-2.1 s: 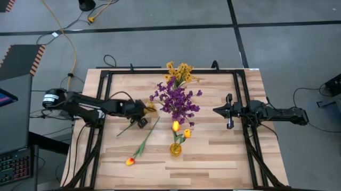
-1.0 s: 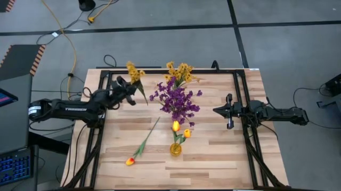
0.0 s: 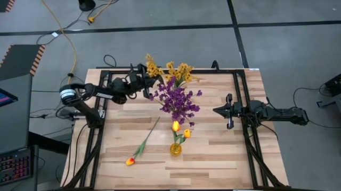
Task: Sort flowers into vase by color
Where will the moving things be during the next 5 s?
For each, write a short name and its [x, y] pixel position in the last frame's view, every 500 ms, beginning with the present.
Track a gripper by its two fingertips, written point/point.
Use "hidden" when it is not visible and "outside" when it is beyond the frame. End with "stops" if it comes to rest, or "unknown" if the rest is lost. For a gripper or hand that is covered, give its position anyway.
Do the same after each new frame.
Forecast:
yellow flower sprig: [156, 72] [159, 70] [159, 70] [164, 72] [167, 72] [168, 74] [168, 74] [172, 74] [178, 74] stops
robot's left gripper: [160, 74]/[160, 74] [163, 72]/[163, 72] [163, 73]/[163, 73] [167, 75]/[167, 75] [171, 75]/[171, 75] [172, 74]/[172, 75] [172, 74]/[172, 74] [178, 74]/[178, 74] [180, 75]/[180, 76] [180, 78]/[181, 78] [180, 76]/[181, 78]

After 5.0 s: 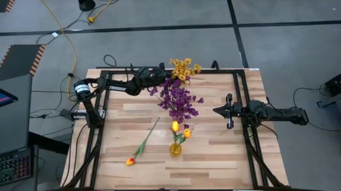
robot's left gripper: [180, 76]/[181, 78] [178, 74]/[179, 80] [174, 73]/[175, 80] [167, 71]/[169, 78] [154, 68]/[156, 76] [143, 90]/[143, 98] [134, 116]/[136, 121] [138, 131]/[140, 138] [141, 141]/[143, 147] [139, 147]/[144, 152] [144, 148]/[150, 151]

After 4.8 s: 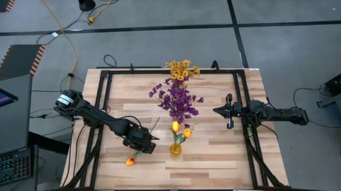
orange-yellow tulip: [142, 144] [142, 144] [142, 144] [141, 143] [139, 142] [135, 140] [136, 134] [136, 132] [133, 136] [135, 137] [137, 138]
robot's left gripper: [142, 150]/[148, 153] [144, 145]/[150, 148] [141, 140]/[147, 144] [141, 141]/[146, 145] [142, 142]/[142, 142] [138, 140]/[138, 140] [138, 135]/[138, 135] [136, 132]/[136, 132] [134, 137]/[134, 137] [135, 137]/[135, 137] [136, 139]/[136, 139]

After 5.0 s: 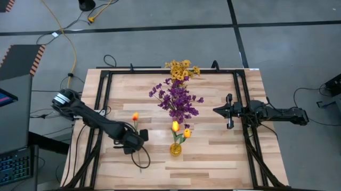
robot's left gripper: [136, 139]/[136, 139] [140, 138]/[140, 138] [144, 138]/[142, 138] [147, 133]/[144, 135] [146, 137]/[146, 141] [142, 144]/[144, 146] [139, 140]/[144, 141] [141, 138]/[145, 138] stops

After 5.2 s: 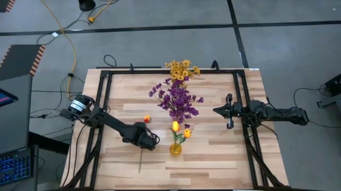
orange-yellow tulip: [143, 140] [145, 134] [147, 128] [149, 124] [150, 123] [155, 124] [162, 129] [171, 139] [177, 142] [179, 143] [179, 146]
robot's left gripper: [144, 138]/[144, 138] [145, 134]/[145, 134] [148, 128]/[148, 128] [153, 126]/[153, 126] [151, 125]/[151, 125] [156, 128]/[156, 128] [168, 134]/[168, 134] [176, 141]/[176, 141] [178, 142]/[178, 142] stops

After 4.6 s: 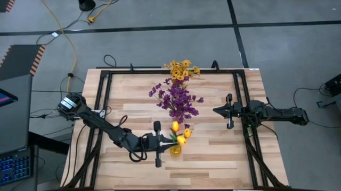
orange-yellow tulip: [179, 143] [179, 146] [180, 149] [181, 150] stops
robot's left gripper: [179, 142]/[179, 142] [180, 144]/[180, 144] [179, 144]/[179, 149] [179, 143]/[179, 151] [167, 132]/[167, 140] [144, 100]/[144, 100] [138, 105]/[138, 105] [130, 107]/[130, 107] [131, 109]/[131, 109] [131, 110]/[131, 110] [133, 111]/[133, 111]

